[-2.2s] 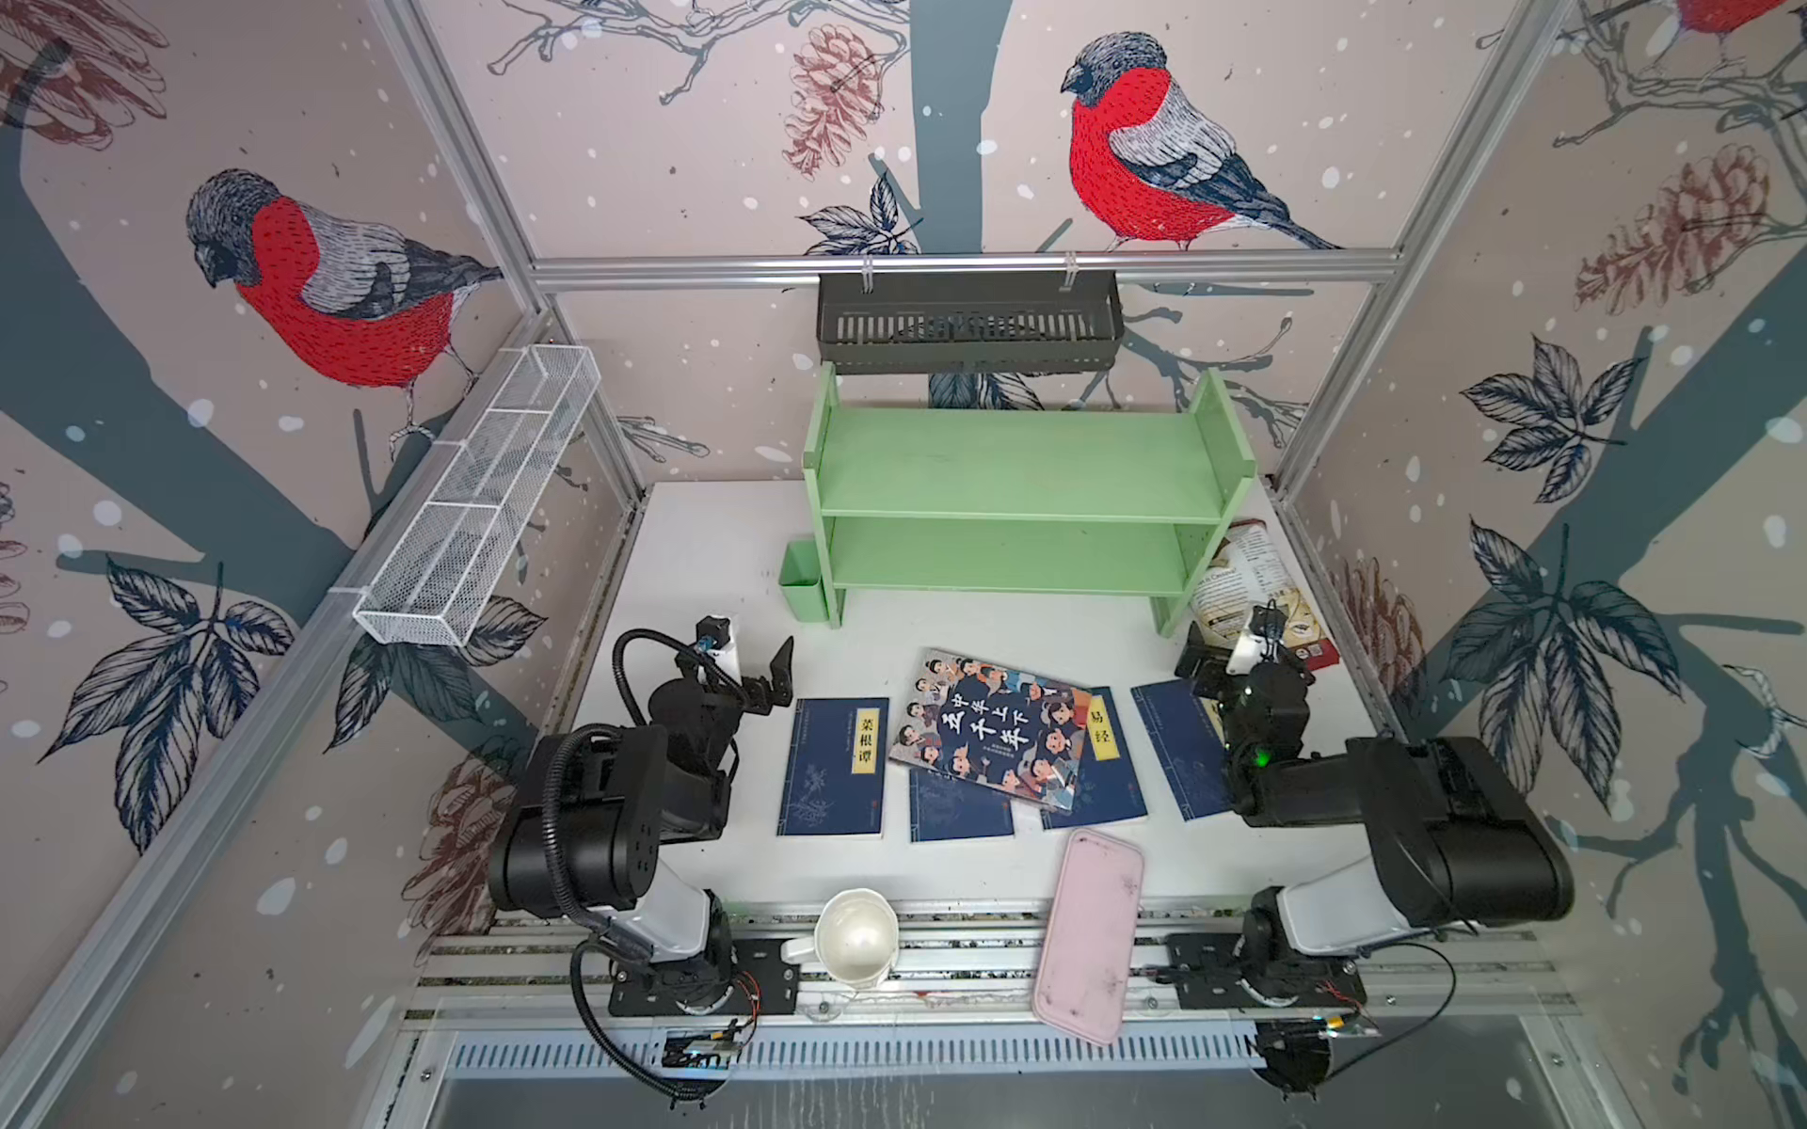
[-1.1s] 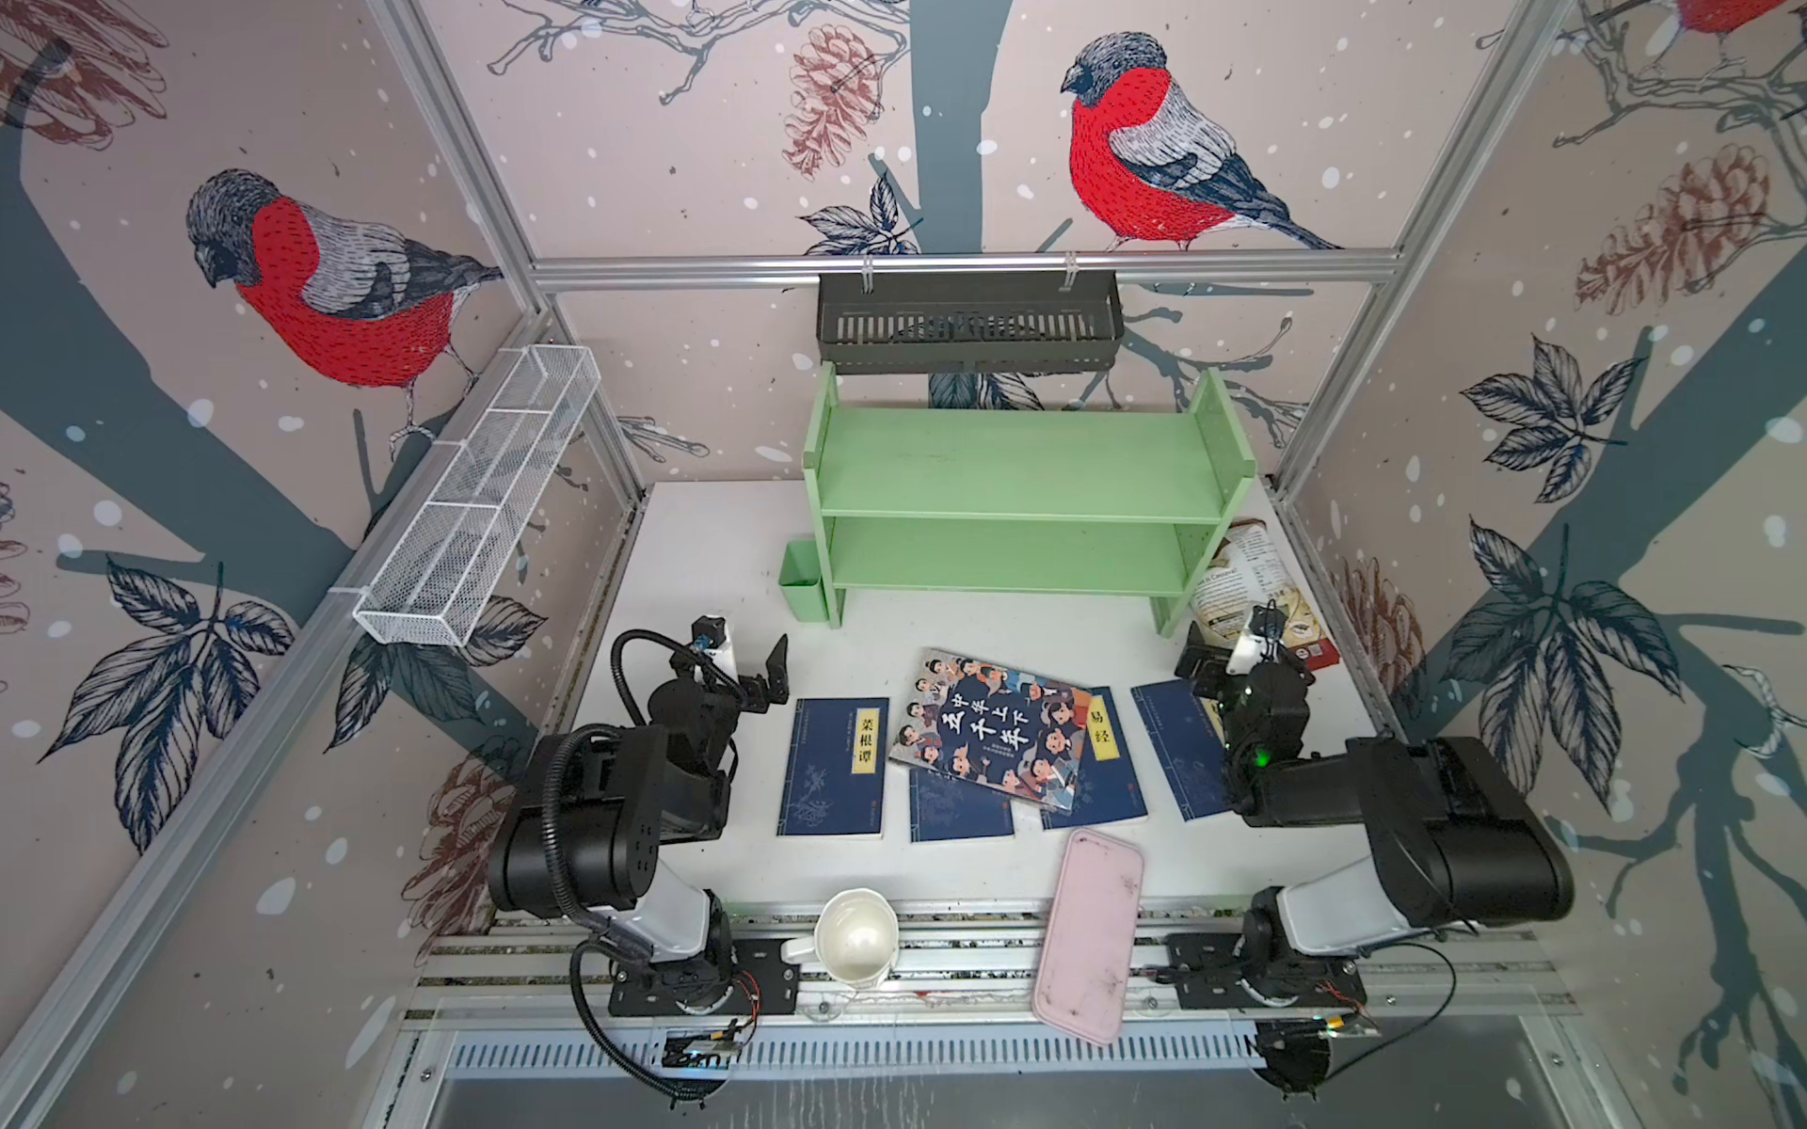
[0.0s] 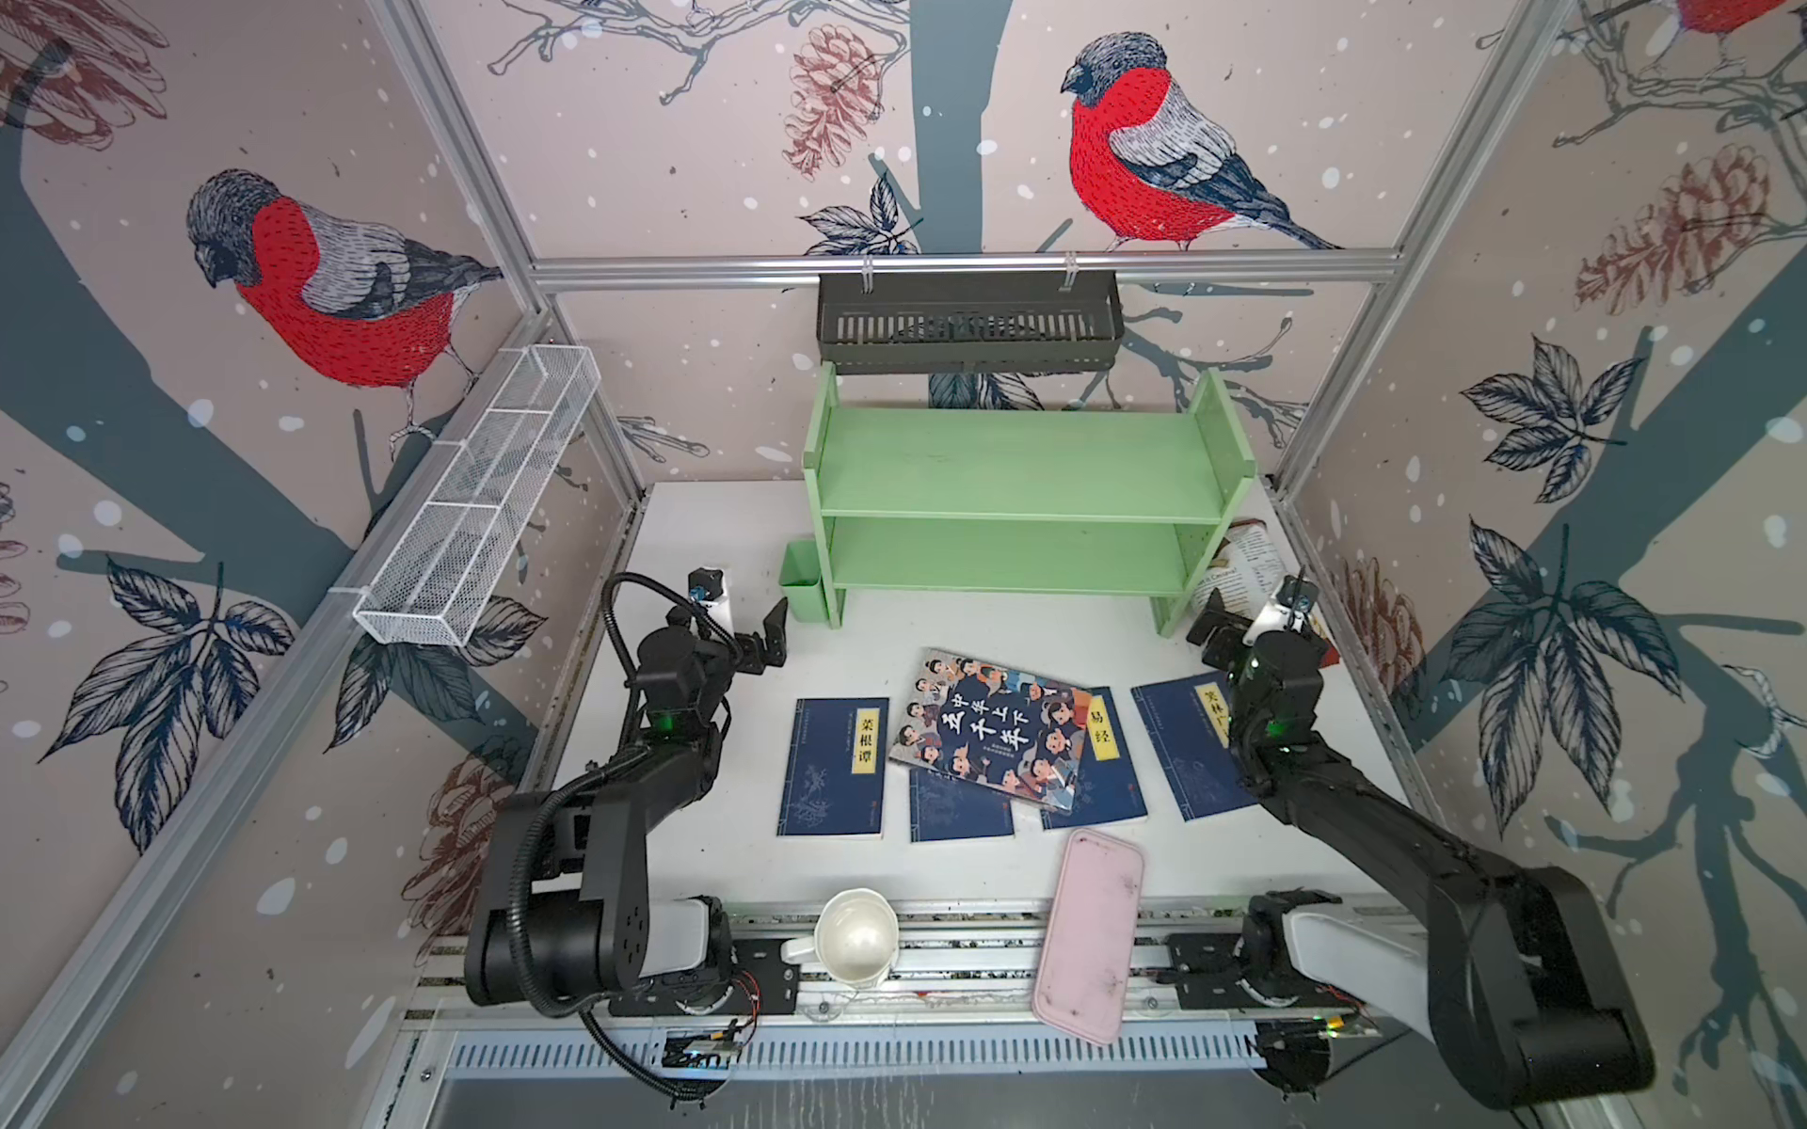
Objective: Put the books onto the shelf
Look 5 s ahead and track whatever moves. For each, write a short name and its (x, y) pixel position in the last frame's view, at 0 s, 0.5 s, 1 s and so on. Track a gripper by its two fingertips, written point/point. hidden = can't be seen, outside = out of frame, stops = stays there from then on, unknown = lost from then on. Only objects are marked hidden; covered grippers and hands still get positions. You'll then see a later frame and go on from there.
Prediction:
robot's left gripper: (719, 592)/(784, 601) (750, 589)/(813, 607) (844, 638)/(892, 678) (865, 650)/(913, 672) (870, 693)/(916, 702) (880, 718)/(922, 721) (886, 717)/(923, 721) (887, 725)/(923, 729) (888, 726)/(923, 728) (894, 728)/(927, 729) (898, 738)/(929, 738)
robot's right gripper: (1215, 594)/(1289, 619) (1121, 636)/(1191, 650) (1060, 698)/(1118, 709) (1045, 715)/(1097, 730) (1033, 716)/(1081, 730) (1030, 709)/(1080, 721) (1030, 736)/(1074, 754) (994, 805)/(1036, 832) (989, 791)/(1026, 827) (997, 779)/(1028, 821) (993, 772)/(1016, 815)

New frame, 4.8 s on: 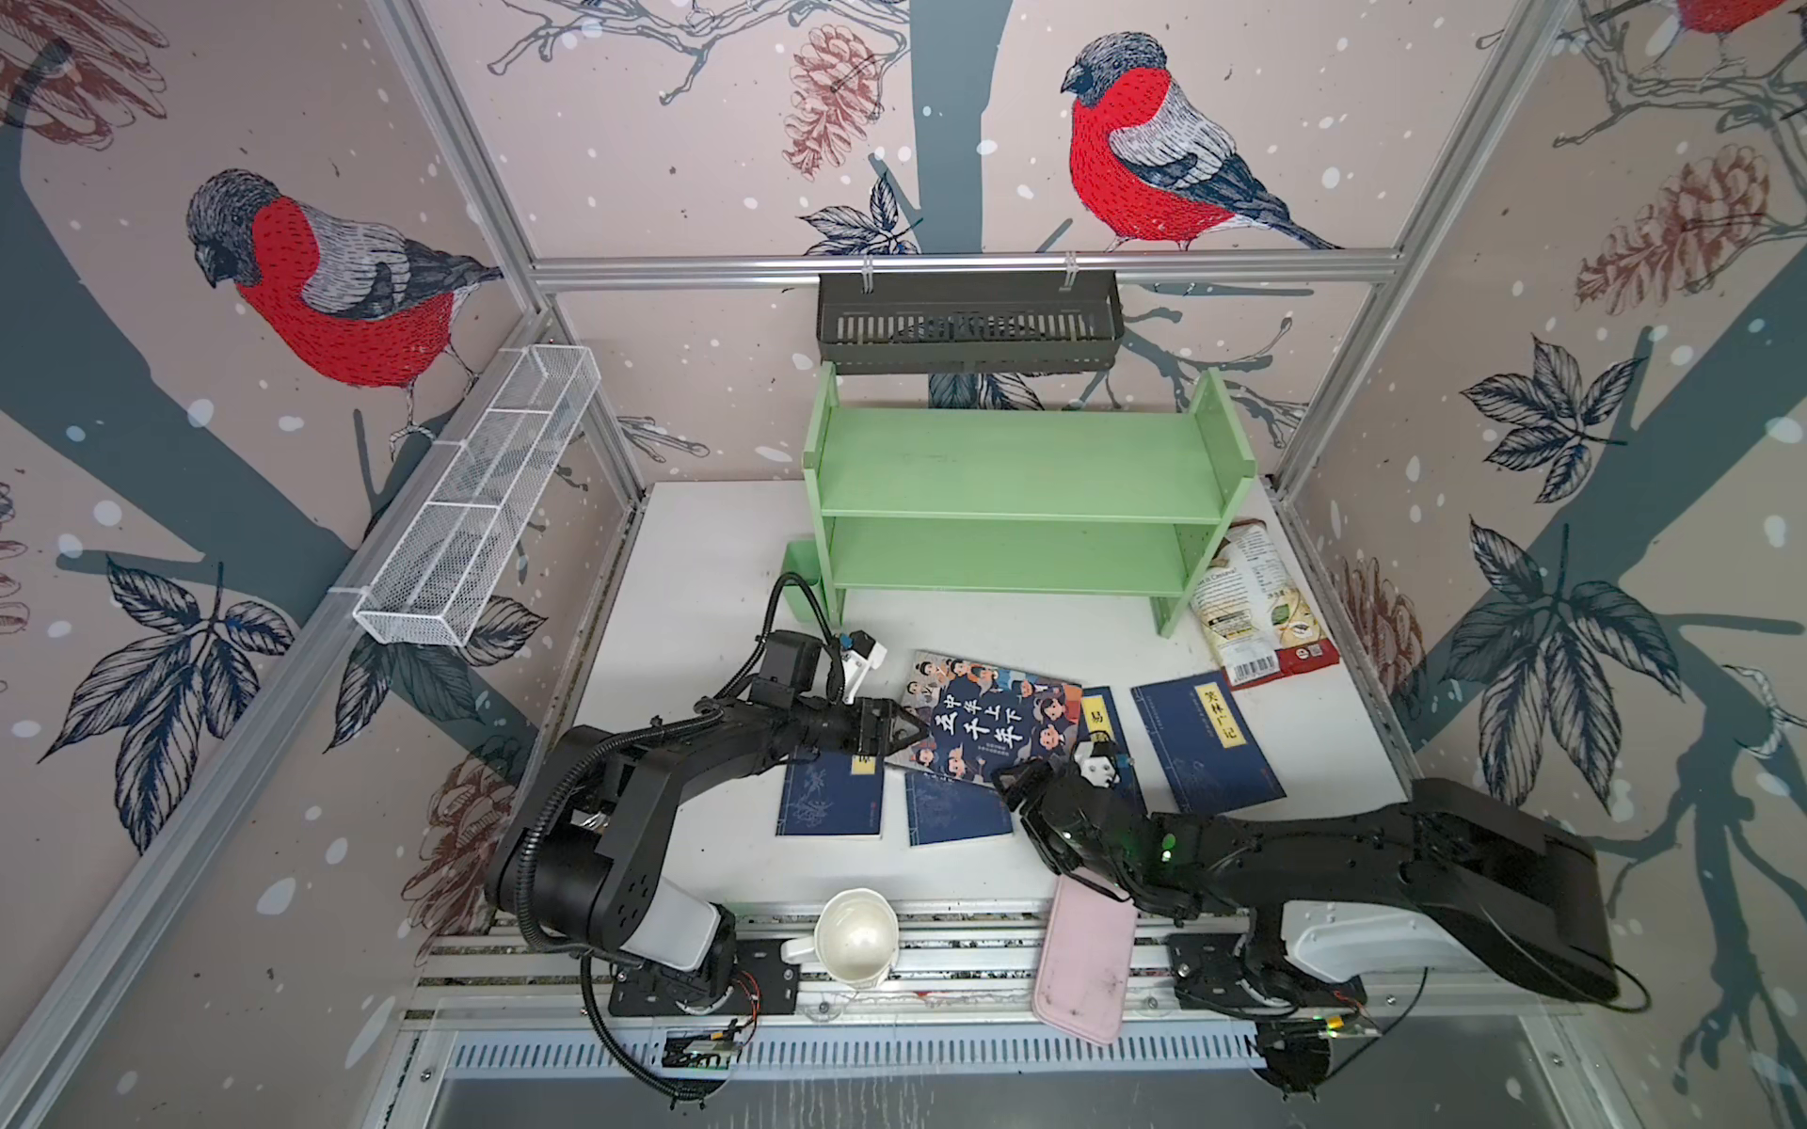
robot's right gripper: (995, 774)/(1023, 816) (1002, 769)/(1021, 811) (1010, 758)/(1029, 798) (1014, 755)/(1028, 792) (1016, 755)/(1027, 785) (1021, 755)/(1026, 773) (1023, 748)/(1026, 762) (1024, 738)/(1028, 751) (1035, 732)/(1039, 744) stops

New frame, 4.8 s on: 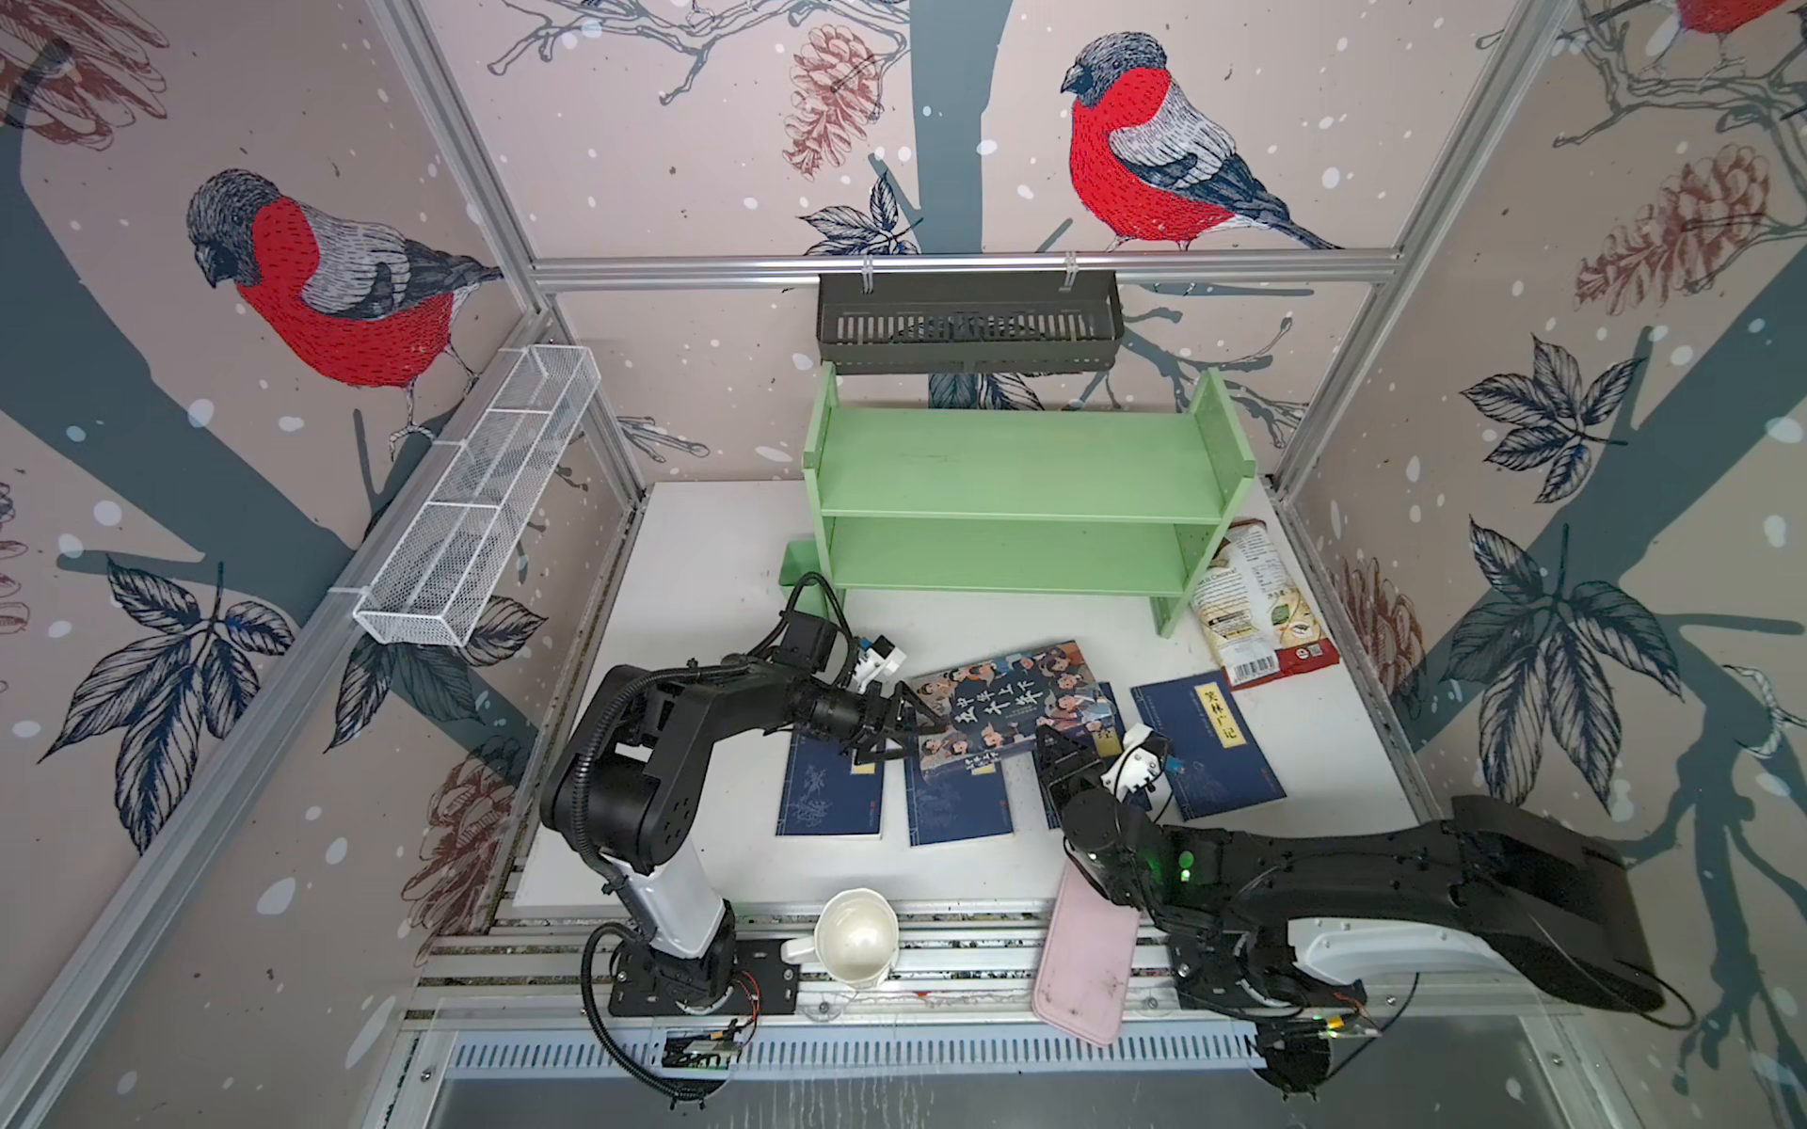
colorful illustrated book: (1011, 706) (1016, 700) (1020, 694) (1023, 688) (1025, 683) (1025, 684) (1025, 685) (1023, 686) (1019, 682) (1006, 671) (988, 656)
robot's left gripper: (916, 750)/(943, 728) (930, 734)/(954, 708) (939, 732)/(960, 700) (948, 717)/(960, 697) (952, 707)/(958, 696) (950, 715)/(955, 704) (951, 712)/(955, 701) (950, 714)/(954, 705) (948, 713)/(952, 705) (902, 698)/(916, 689) (866, 663)/(885, 663)
robot's right gripper: (1042, 728)/(1046, 739) (1043, 725)/(1047, 736) (1044, 723)/(1048, 735) (1044, 718)/(1047, 730) (1045, 723)/(1047, 735) (1036, 728)/(1041, 750) (1042, 719)/(1046, 746) (1049, 705)/(1051, 730) (1048, 699)/(1047, 710) (1031, 701)/(1032, 712) (1019, 681)/(1021, 692)

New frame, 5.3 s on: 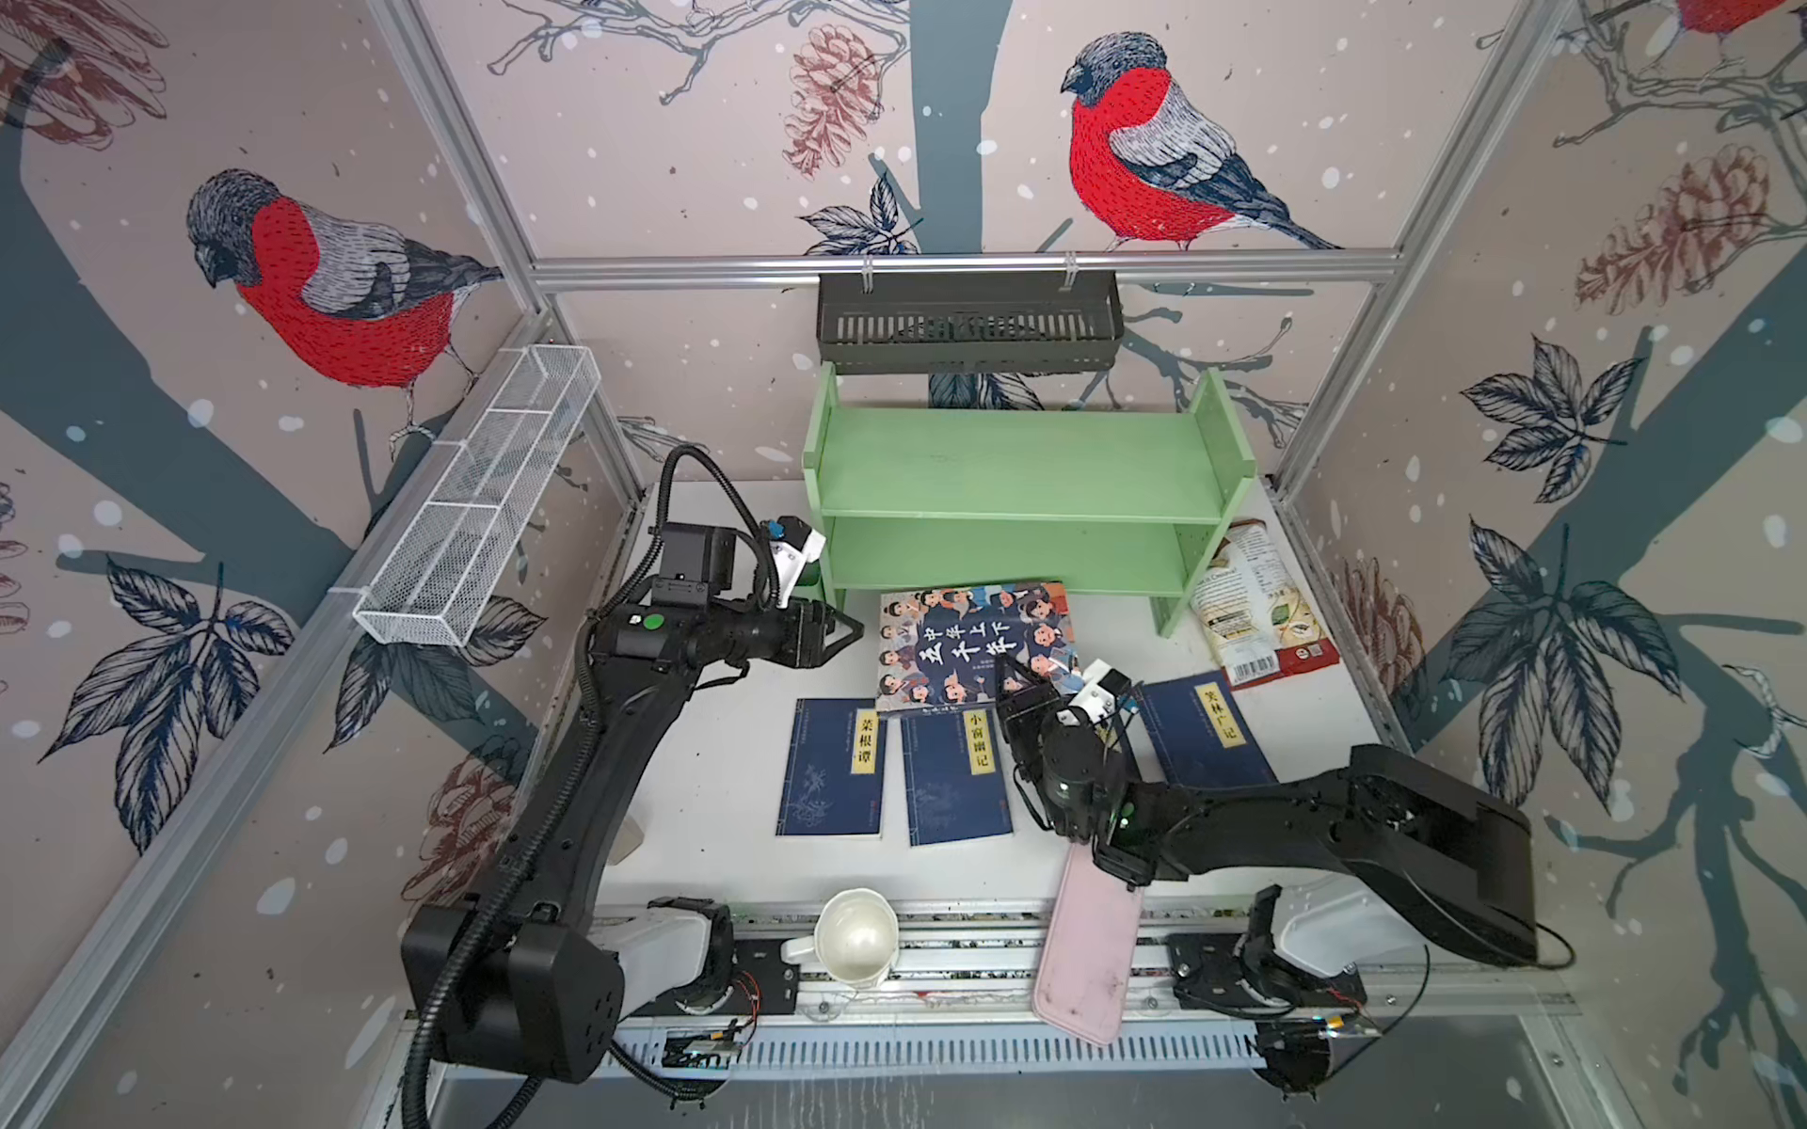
colorful illustrated book: (977, 646) (956, 606) (946, 582) (939, 562) (932, 549) (927, 544) stops
robot's left gripper: (836, 625)/(862, 630) (771, 577)/(805, 578) (733, 505)/(764, 498) (748, 520)/(777, 513) (762, 542)/(789, 537) (767, 549)/(794, 544) (770, 545)/(796, 540) (770, 548)/(796, 544) (780, 601)/(805, 599) (816, 628)/(838, 631) (815, 611)/(839, 612)
robot's right gripper: (1002, 655)/(1004, 666) (975, 620)/(977, 631) (962, 581)/(964, 592) (958, 568)/(960, 579) (959, 554)/(961, 565) (948, 540)/(949, 551) (943, 531)/(945, 561) (938, 536)/(939, 574) stops

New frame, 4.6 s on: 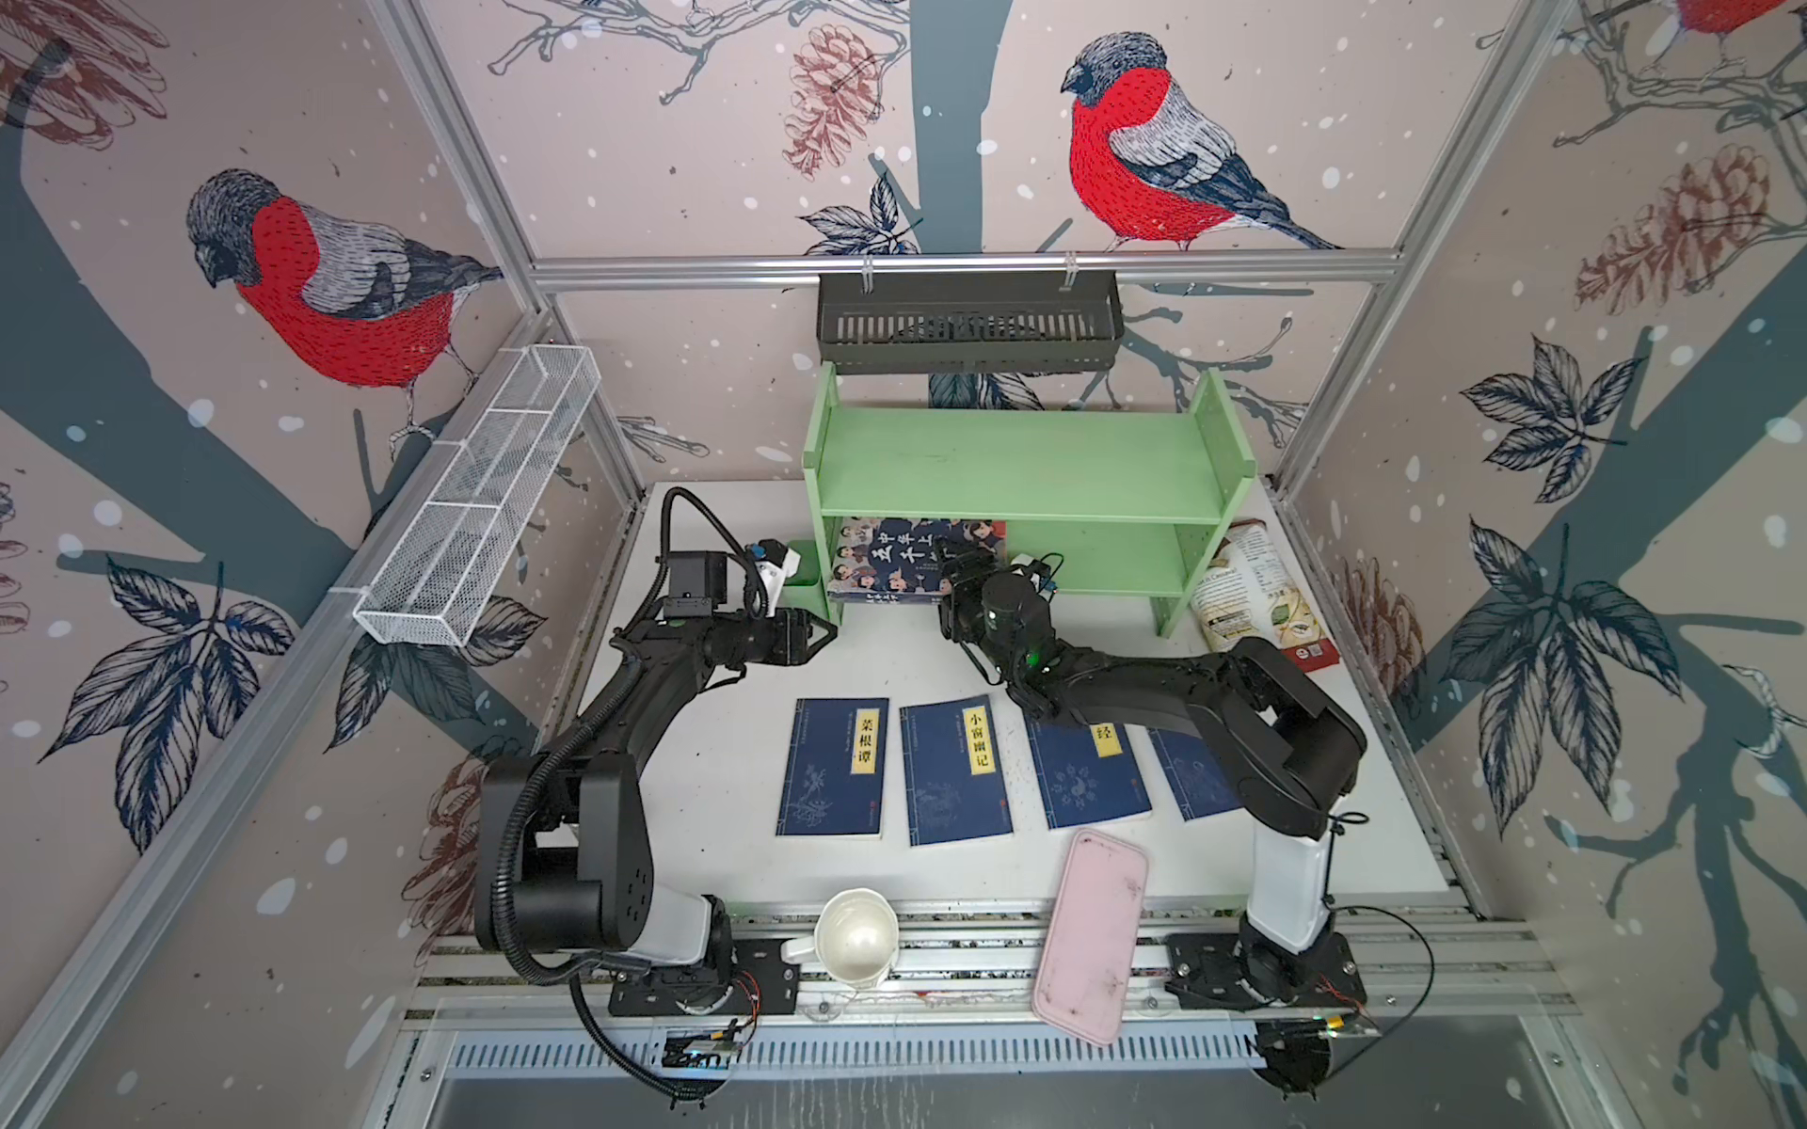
robot's right gripper: (939, 539)/(939, 581) (941, 537)/(941, 580) (937, 535)/(941, 581) (933, 540)/(938, 585) (931, 545)/(937, 591) (932, 550)/(939, 596) (938, 556)/(945, 603) (948, 567)/(956, 613) (969, 587)/(975, 624) (974, 601)/(976, 612) (970, 595)/(971, 603)

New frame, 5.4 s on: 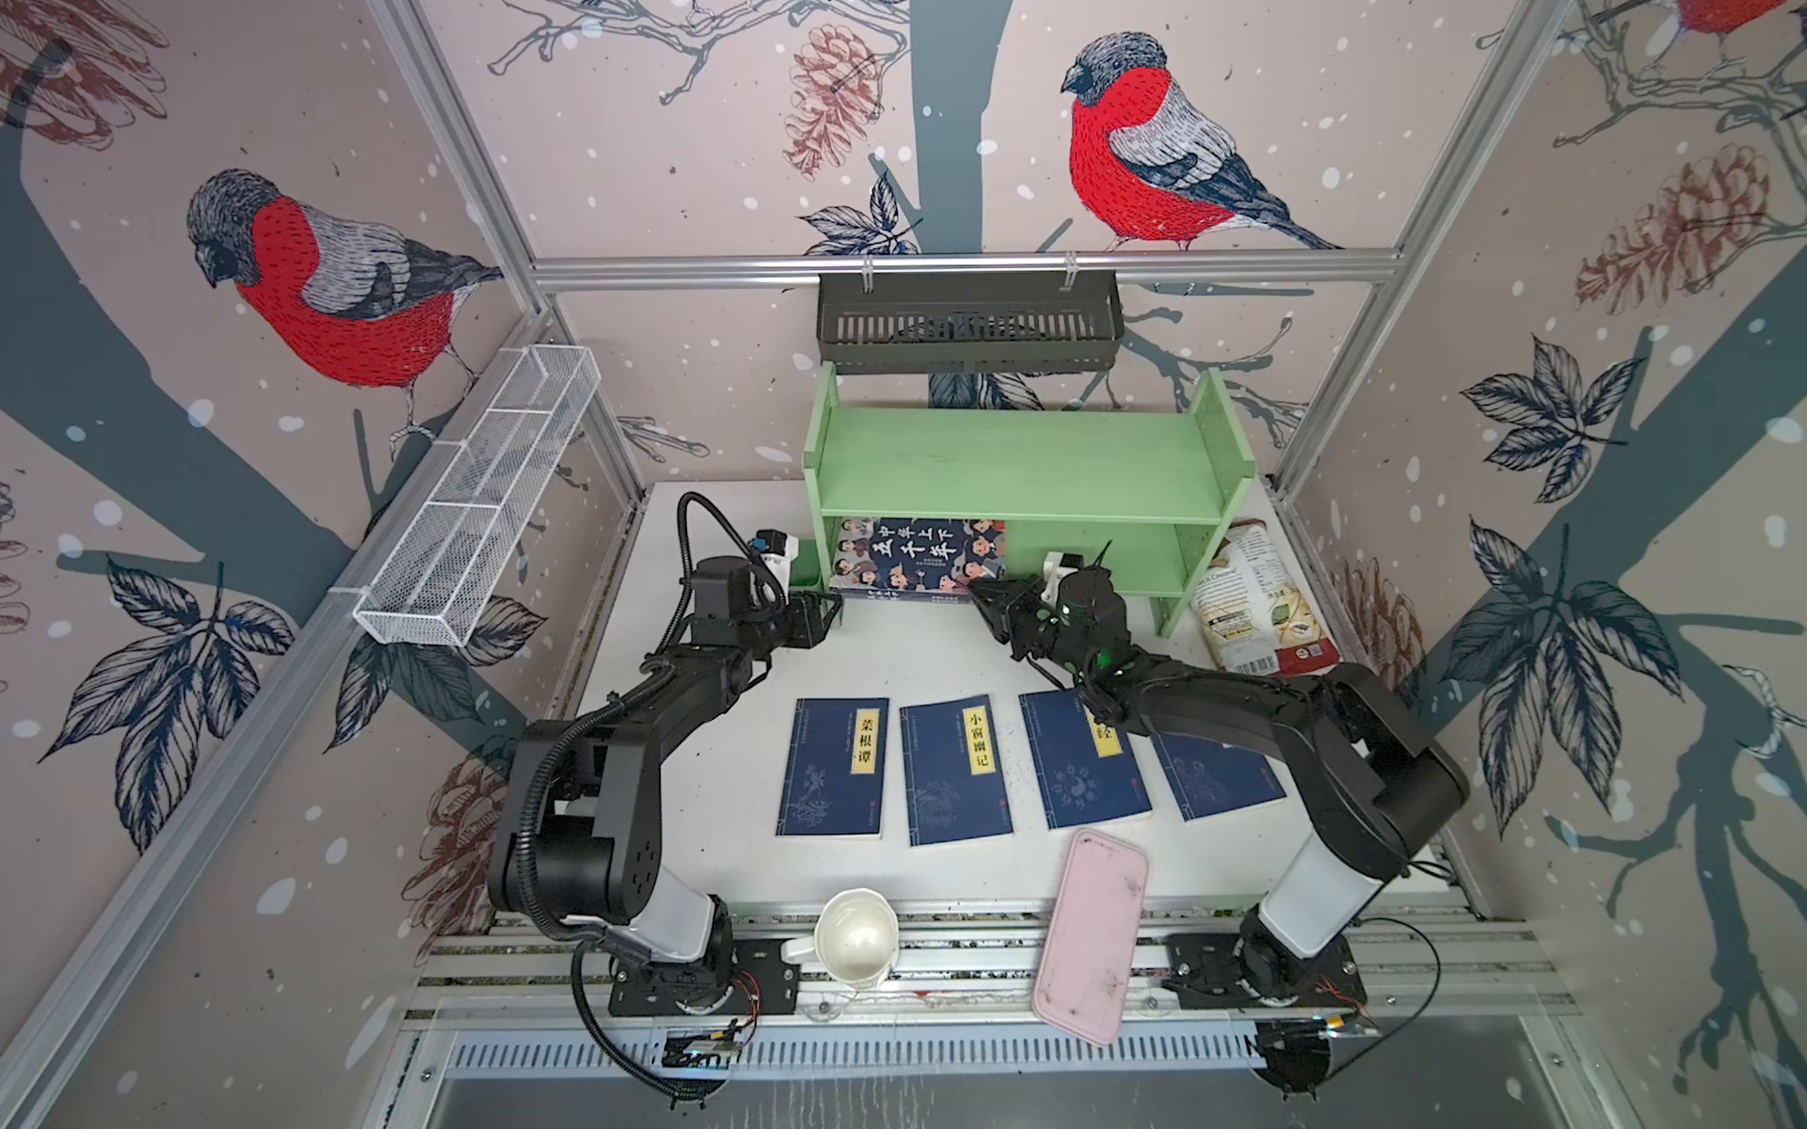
robot's left gripper: (816, 599)/(840, 599) (816, 599)/(840, 600) (817, 599)/(841, 600) (817, 593)/(841, 594) (817, 591)/(841, 590) (818, 589)/(841, 589) (818, 587)/(841, 587) (818, 587)/(841, 586) (801, 600)/(828, 600) (794, 679)/(826, 666) (791, 719)/(823, 701)
robot's right gripper: (971, 583)/(972, 590) (972, 581)/(975, 589) (977, 600)/(980, 606) (971, 592)/(974, 598) (969, 588)/(971, 594) (968, 588)/(971, 595) (967, 587)/(969, 594) (964, 580)/(967, 587) (951, 606)/(970, 628) (932, 684)/(967, 691) (888, 725)/(921, 728)

